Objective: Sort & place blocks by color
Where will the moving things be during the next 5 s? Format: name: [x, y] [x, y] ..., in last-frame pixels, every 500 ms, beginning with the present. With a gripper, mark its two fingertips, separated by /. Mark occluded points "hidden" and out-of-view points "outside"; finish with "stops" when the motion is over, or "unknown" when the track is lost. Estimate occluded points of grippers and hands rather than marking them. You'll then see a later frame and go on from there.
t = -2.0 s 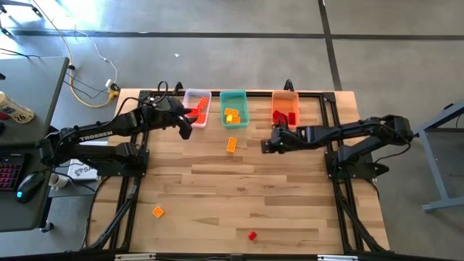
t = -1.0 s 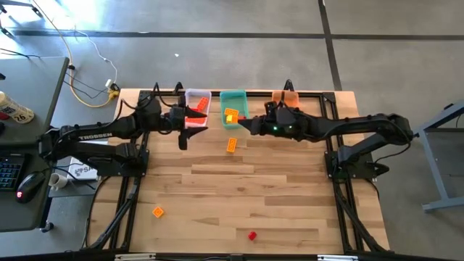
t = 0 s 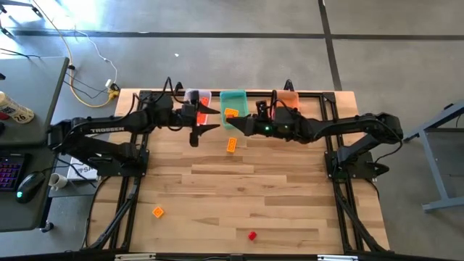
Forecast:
orange-red block: [230, 120] [230, 121] [231, 121] [226, 120] [222, 119] [217, 118] [206, 118] [195, 118] [191, 118] stops
robot's left gripper: [220, 114]/[220, 125] [229, 117]/[228, 128] [230, 115]/[230, 127] [231, 115]/[231, 126] [230, 118]/[230, 124] [220, 113]/[221, 118] [200, 97]/[203, 101] [197, 101]/[200, 104] [197, 105]/[202, 108] [196, 104]/[203, 110] [198, 96]/[204, 102]
robot's right gripper: [228, 119]/[229, 119] [228, 122]/[229, 122] [228, 122]/[230, 122] [222, 122]/[224, 123] [222, 123]/[224, 123] [224, 116]/[229, 116] [227, 112]/[233, 109] [228, 113]/[234, 110] [226, 119]/[233, 116] stops

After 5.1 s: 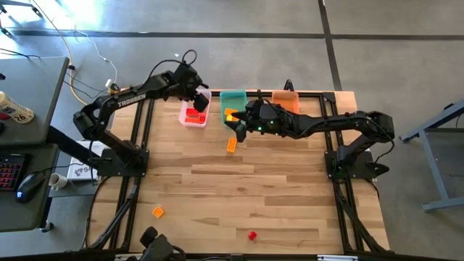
robot's left gripper: [197, 93]/[204, 100] [188, 92]/[195, 98] [197, 110]/[201, 119] [211, 119]/[212, 130] [218, 117]/[224, 125] [221, 127]/[230, 132] [226, 134]/[235, 139] [227, 136]/[236, 140] [226, 140]/[235, 144] [226, 140]/[236, 144] [227, 145]/[236, 149]
robot's right gripper: [225, 122]/[231, 115] [225, 123]/[232, 117] [239, 137]/[248, 133] [249, 148]/[259, 146] [263, 150]/[274, 147] [271, 146]/[282, 141] [270, 144]/[280, 138] [269, 144]/[279, 138] stops

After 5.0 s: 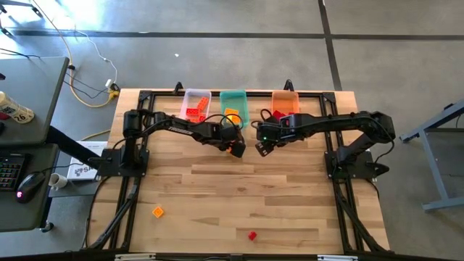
long yellow block: [231, 146] [231, 133] [232, 121] [232, 109] [235, 112] [234, 119] stops
robot's left gripper: [227, 145]/[236, 149] [229, 148]/[233, 151] [235, 126]/[239, 129] [231, 113]/[235, 116] [229, 109]/[234, 114] [226, 110]/[232, 116] [209, 119]/[213, 128] [192, 144]/[196, 153] [189, 160]/[194, 168] [182, 173]/[189, 182] [179, 178]/[186, 186]
robot's right gripper: [266, 144]/[275, 138] [265, 146]/[275, 140] [263, 148]/[273, 142] [258, 146]/[268, 141] [257, 146]/[268, 143] [257, 147]/[267, 143] [251, 173]/[258, 165] [255, 207]/[256, 194] [258, 228]/[252, 215] [257, 234]/[248, 223] [257, 243]/[247, 233]

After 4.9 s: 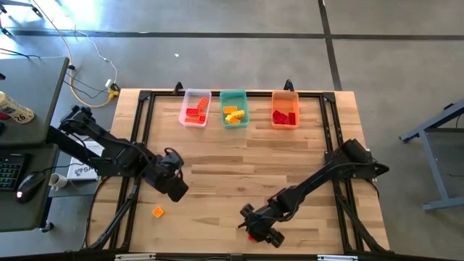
small red block: [252, 236] hidden hidden hidden hidden hidden hidden hidden [276, 114] [281, 114] [283, 115]
robot's left gripper: [179, 179]/[186, 187] [179, 178]/[186, 186] [182, 172]/[189, 181] [188, 154]/[194, 166] [190, 142]/[194, 155] [190, 137]/[195, 149] [190, 131]/[196, 143] [190, 133]/[197, 143] [188, 148]/[195, 157] [174, 171]/[181, 180] [154, 193]/[163, 200]
robot's right gripper: [258, 242]/[248, 232] [255, 242]/[247, 233] [253, 236]/[251, 233] [253, 212]/[253, 209] [256, 172]/[258, 170] [274, 148]/[276, 146] [286, 127]/[288, 125] [288, 113]/[290, 111] [283, 113]/[285, 112] [283, 113]/[287, 110] [279, 112]/[286, 107]

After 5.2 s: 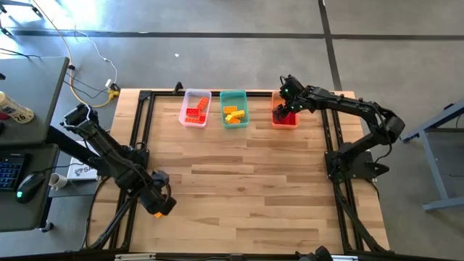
square yellow block: [158, 212] hidden hidden hidden hidden hidden [212, 133] [218, 109] [226, 113] [235, 117] [243, 120]
robot's left gripper: [156, 198]/[165, 205] [155, 207]/[163, 213] [154, 210]/[163, 217] [157, 211]/[160, 215] [172, 193]/[175, 196] [194, 160]/[197, 163] [212, 134]/[214, 137] [219, 109]/[221, 113] [227, 101]/[230, 105] [234, 105]/[238, 109] [234, 101]/[238, 106]
robot's right gripper: [279, 111]/[286, 107] [279, 111]/[286, 107] [279, 111]/[286, 107] [278, 110]/[286, 106] [271, 103]/[278, 98] [266, 114]/[273, 108] [261, 123]/[269, 117] [260, 125]/[268, 120] [260, 124]/[268, 120] [259, 126]/[268, 121] [259, 130]/[268, 124]

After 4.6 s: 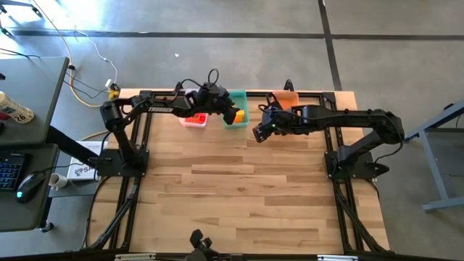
robot's left gripper: [234, 104]/[239, 109] [232, 102]/[235, 108] [212, 131]/[212, 140] [195, 142]/[193, 150] [188, 139]/[188, 147] stops
robot's right gripper: [259, 127]/[267, 122] [259, 131]/[267, 125] [258, 130]/[267, 124] [256, 128]/[265, 123] [258, 124]/[266, 119] [302, 98]/[311, 93] [319, 107]/[327, 102] [301, 135]/[303, 128] [296, 147]/[296, 140] [292, 154]/[291, 146] [292, 154]/[291, 146]

